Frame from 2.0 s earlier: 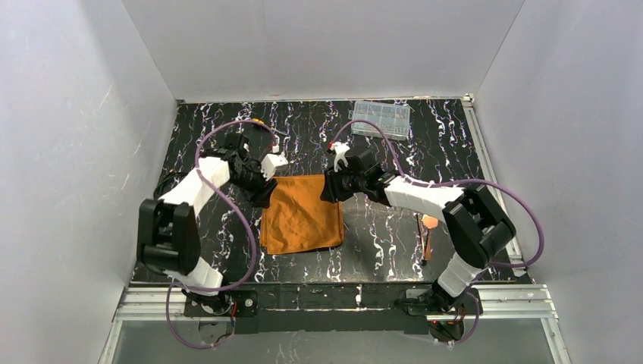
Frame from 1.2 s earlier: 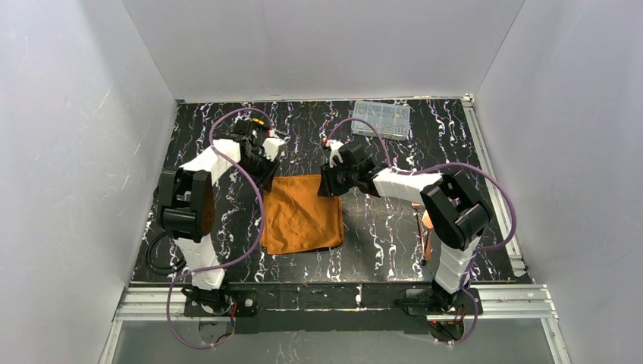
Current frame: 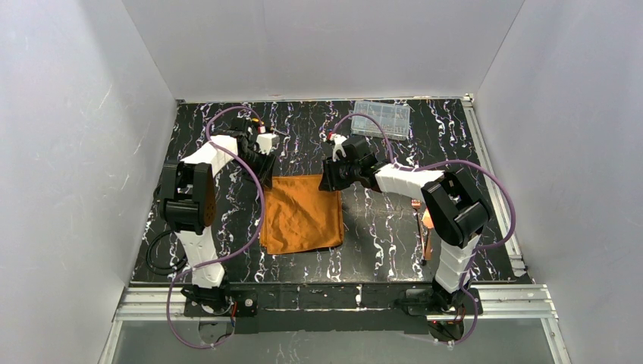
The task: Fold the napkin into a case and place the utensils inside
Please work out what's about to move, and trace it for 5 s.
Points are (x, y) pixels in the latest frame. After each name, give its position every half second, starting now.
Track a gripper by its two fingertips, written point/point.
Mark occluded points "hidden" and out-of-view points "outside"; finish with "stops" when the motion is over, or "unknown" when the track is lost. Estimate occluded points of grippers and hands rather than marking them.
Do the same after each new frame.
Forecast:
left gripper: (266, 184)/(272, 179) (266, 183)/(272, 178) (265, 181)/(271, 177) (265, 178)/(270, 175) (265, 175)/(270, 172) (262, 193)/(270, 190) (256, 228)/(266, 226) (260, 233)/(269, 231) (265, 236)/(271, 234) (269, 230)/(275, 228) (270, 221)/(276, 219)
right gripper: (320, 188)/(332, 191) (322, 187)/(332, 190) (323, 186)/(333, 188) (326, 183)/(336, 185) (329, 180)/(339, 182) (326, 189)/(336, 192) (321, 203)/(332, 209) (320, 220)/(333, 227) (320, 236)/(334, 244) (322, 249)/(334, 254) (321, 246)/(329, 250)

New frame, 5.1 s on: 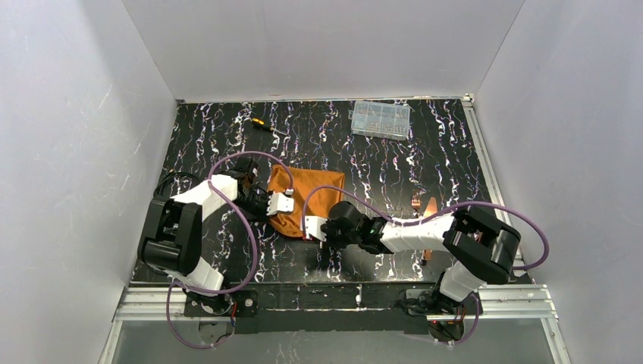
orange cloth napkin: (303, 203) (301, 209) (298, 216) (300, 217) (300, 216) stops
left gripper: (270, 219)/(276, 217) (264, 227)/(270, 224) (259, 234)/(266, 231) (260, 228)/(267, 224) (259, 224)/(266, 220) (258, 220)/(265, 217) (257, 218)/(265, 214) (257, 217)/(265, 212) (258, 218)/(267, 210) (260, 221)/(271, 208) (262, 224)/(275, 207)
right gripper: (320, 245)/(329, 249) (323, 244)/(331, 249) (326, 241)/(335, 245) (327, 233)/(336, 234) (325, 227)/(334, 226) (327, 225)/(336, 224) (327, 218)/(338, 218) (326, 211)/(340, 212) (325, 211)/(339, 213) (324, 216)/(337, 217) (323, 221)/(335, 221)

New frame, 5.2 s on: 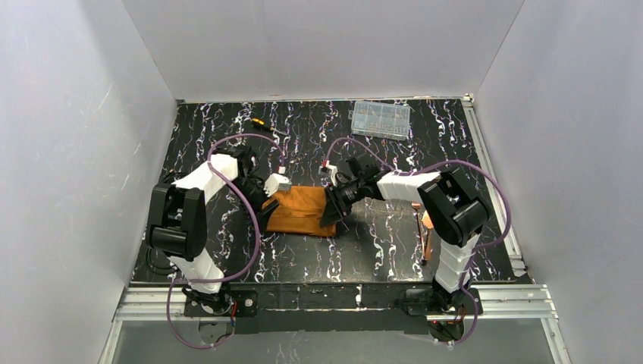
orange cloth napkin: (300, 211) (302, 211) (302, 211) (300, 210) (305, 209) (310, 210) (314, 212) (315, 212) (316, 210) (317, 207) (320, 206)
left gripper: (262, 225)/(276, 206) (263, 229)/(278, 213) (263, 231)/(280, 218) (261, 227)/(280, 216) (262, 217)/(278, 208) (266, 203)/(288, 198) (269, 190)/(297, 188) (281, 218)/(308, 214) (302, 249)/(326, 244) (313, 251)/(330, 248) (316, 250)/(328, 248)
right gripper: (323, 223)/(334, 222) (325, 209)/(335, 208) (327, 196)/(336, 195) (327, 188)/(337, 187) (336, 201)/(345, 200) (334, 196)/(345, 196) (331, 191)/(345, 192) (318, 179)/(329, 181) (315, 174)/(325, 178) (318, 175)/(327, 179) (324, 179)/(333, 182)

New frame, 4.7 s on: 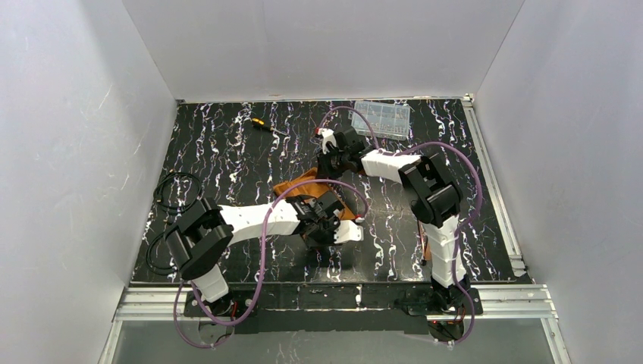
orange cloth napkin: (318, 206) (322, 208) (323, 209) (321, 204) (320, 204) (320, 205) (321, 206) (327, 211) stops
left gripper: (315, 250)/(329, 248) (310, 251)/(320, 251) (301, 256)/(312, 260) (301, 263)/(314, 270) (294, 258)/(310, 263) (281, 239)/(305, 241) (274, 237)/(300, 231) (277, 229)/(298, 221) (280, 218)/(297, 213) (279, 220)/(292, 216) (288, 213)/(298, 209)
right gripper: (318, 176)/(328, 180) (332, 186)/(341, 188) (350, 202)/(359, 205) (350, 197)/(361, 200) (333, 172)/(345, 175) (330, 180)/(341, 184) (330, 185)/(340, 189) (344, 200)/(354, 203) (351, 217)/(361, 221) (344, 201)/(356, 205) (339, 183)/(351, 187)

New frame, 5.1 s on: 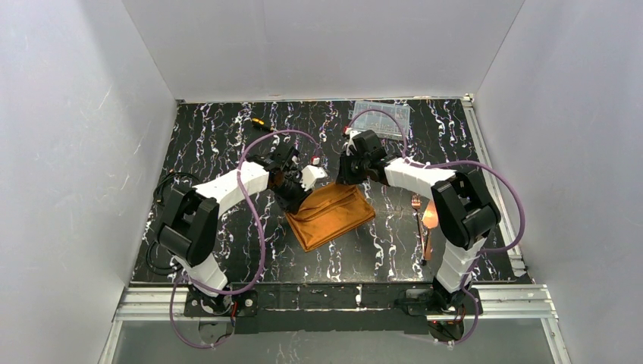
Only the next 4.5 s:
left gripper: (289, 212)/(299, 208) (286, 216)/(297, 212) (283, 221)/(294, 217) (280, 213)/(291, 212) (279, 208)/(291, 208) (274, 208)/(287, 208) (258, 223)/(271, 220) (259, 233)/(271, 227) (273, 240)/(281, 230) (281, 244)/(288, 232)
right gripper: (339, 181)/(351, 184) (338, 181)/(350, 183) (337, 180)/(350, 182) (347, 194)/(358, 198) (352, 204)/(363, 208) (349, 205)/(362, 209) (339, 193)/(352, 196) (329, 192)/(342, 194) (320, 197)/(332, 200) (313, 201)/(325, 203)

